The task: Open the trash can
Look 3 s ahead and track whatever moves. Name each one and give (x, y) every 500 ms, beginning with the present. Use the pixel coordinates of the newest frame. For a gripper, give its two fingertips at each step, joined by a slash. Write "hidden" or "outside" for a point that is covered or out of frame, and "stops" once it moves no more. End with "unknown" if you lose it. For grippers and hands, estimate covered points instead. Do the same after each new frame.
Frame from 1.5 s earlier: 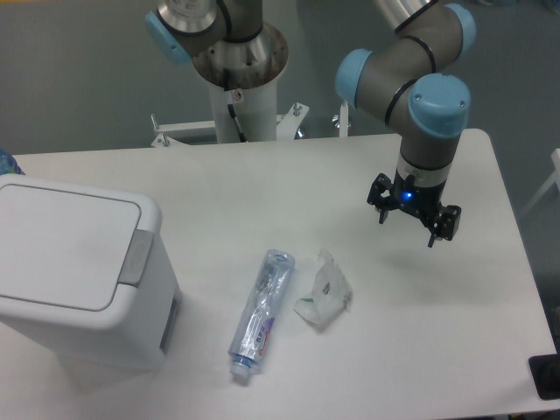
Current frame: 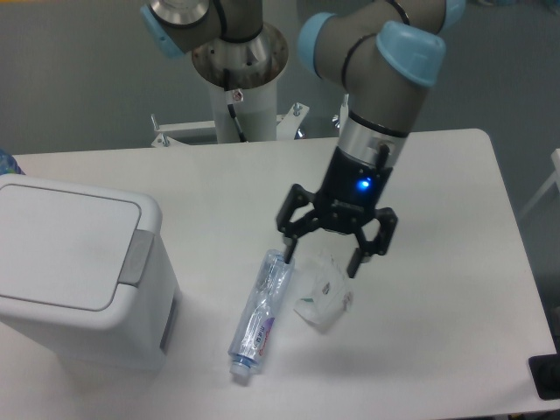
gripper: (358, 274)/(301, 261) (251, 272)/(185, 250) (216, 277)/(151, 252) (206, 293)/(143, 269) (212, 295)/(149, 273) (211, 295)/(146, 274) (302, 297)/(239, 282)

